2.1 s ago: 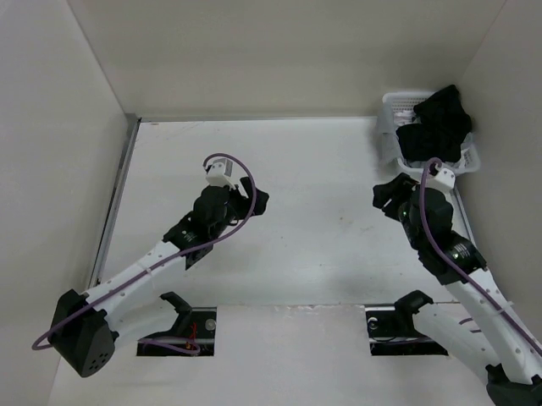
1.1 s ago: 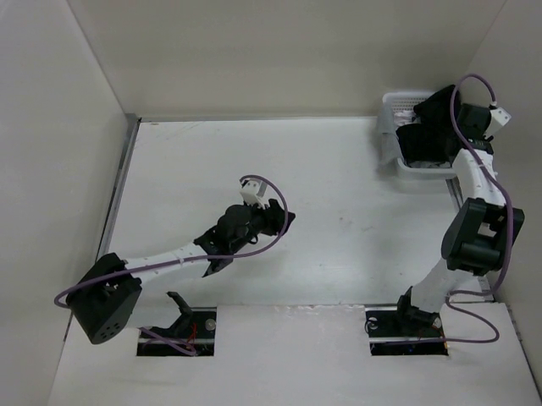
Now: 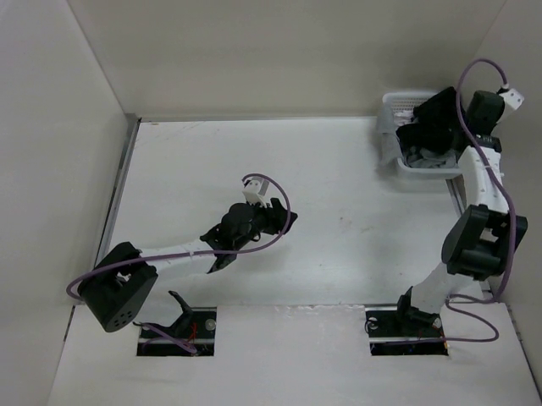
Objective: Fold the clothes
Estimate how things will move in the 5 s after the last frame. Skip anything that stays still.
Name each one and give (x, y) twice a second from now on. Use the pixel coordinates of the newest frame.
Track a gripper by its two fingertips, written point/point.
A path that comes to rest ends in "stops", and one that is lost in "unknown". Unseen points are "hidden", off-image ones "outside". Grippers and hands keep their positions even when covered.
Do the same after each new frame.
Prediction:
black tank top: (434, 122) (410, 111) (320, 180) (297, 196) (300, 180) (302, 176) (304, 177) (305, 185) (306, 193) stops
robot's left gripper: (282, 211)/(296, 214) (269, 203)/(282, 204) (216, 190)/(228, 185) (230, 213)/(241, 208) (256, 211)/(269, 211) (261, 198)/(274, 198) (257, 193)/(260, 192) (202, 211)/(213, 204) (244, 220)/(258, 220) (258, 223)/(266, 226) (255, 222)/(258, 223)
robot's right gripper: (465, 126)/(465, 126) (435, 34)/(435, 34) (359, 88)/(359, 88) (301, 105)/(312, 110) (318, 207)/(325, 209) (313, 227)/(316, 229) (338, 208)/(338, 208) (355, 229)/(355, 229) (354, 234)/(354, 234) stops

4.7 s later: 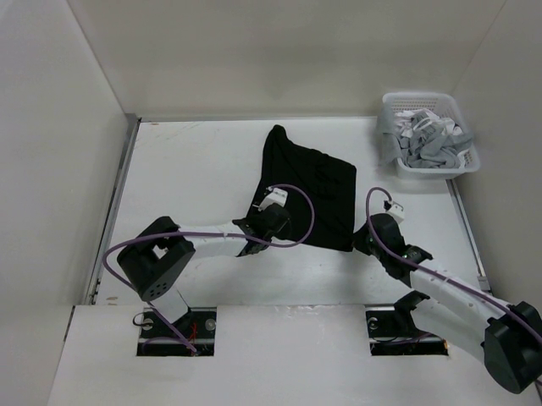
black tank top: (305, 195) (305, 195) (295, 197) (287, 201) (281, 204) (279, 204) (279, 203) (275, 201) (268, 199) (273, 143) (275, 101)
robot's left gripper: (256, 223)/(263, 226) (250, 217)/(252, 218) (219, 182)/(222, 182) (208, 220)/(210, 219) (199, 219)/(201, 217) (201, 218)/(203, 216) (202, 214)/(204, 213) (185, 145)/(187, 144) (121, 92)/(122, 91) (178, 84)/(179, 81) (140, 42)/(142, 40)
robot's right gripper: (351, 236)/(351, 236) (351, 235)/(351, 235) (349, 227)/(349, 228) (337, 249)/(347, 253) (339, 256)/(345, 259) (329, 258)/(333, 259) (330, 257)/(330, 257) (398, 159)/(398, 159) (423, 99)/(423, 99) (348, 60)/(348, 60) (388, 35)/(388, 35)

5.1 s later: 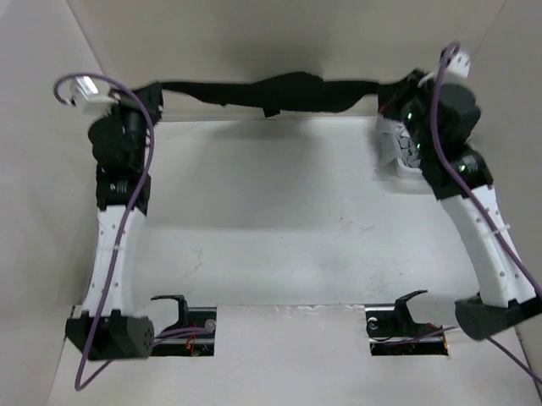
black tank top: (275, 93) (269, 166) (263, 212) (269, 179) (270, 172) (270, 173) (270, 173) (269, 177) (265, 201) (267, 207) (274, 200)
robot's left gripper: (157, 84)/(158, 82) (185, 205)/(187, 204) (185, 215)/(186, 213) (198, 118)/(202, 112) (202, 191)/(207, 185) (205, 211)/(210, 203) (206, 206)/(208, 203) (207, 204)/(208, 202) (190, 179)/(191, 178) (177, 171)/(178, 170) (209, 165)/(210, 163)
robot's right gripper: (379, 84)/(379, 84) (347, 237)/(347, 237) (339, 248)/(339, 248) (333, 125)/(333, 125) (332, 176)/(332, 176) (330, 205)/(334, 207) (329, 208)/(337, 214) (330, 206)/(330, 206) (341, 189)/(341, 189) (363, 182)/(363, 182) (338, 164)/(338, 164)

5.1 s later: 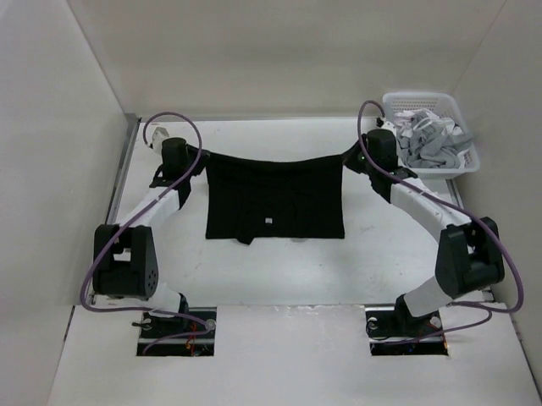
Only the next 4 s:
black tank top: (275, 199) (276, 205) (278, 211) (279, 212) (277, 212) (271, 209) (254, 211) stops
robot's left gripper: (207, 153)/(209, 151) (205, 198)/(206, 196) (203, 224)/(206, 220) (207, 208)/(211, 204) (221, 208)/(225, 204) (222, 204)/(226, 200) (200, 196)/(205, 190) (227, 201)/(230, 198) (194, 209)/(203, 200)
robot's right gripper: (342, 155)/(342, 155) (350, 201)/(350, 201) (351, 225)/(353, 227) (342, 217)/(349, 223) (344, 216)/(344, 216) (311, 185)/(311, 185) (230, 198)/(235, 197) (258, 198)/(258, 198) (318, 197)/(326, 198)

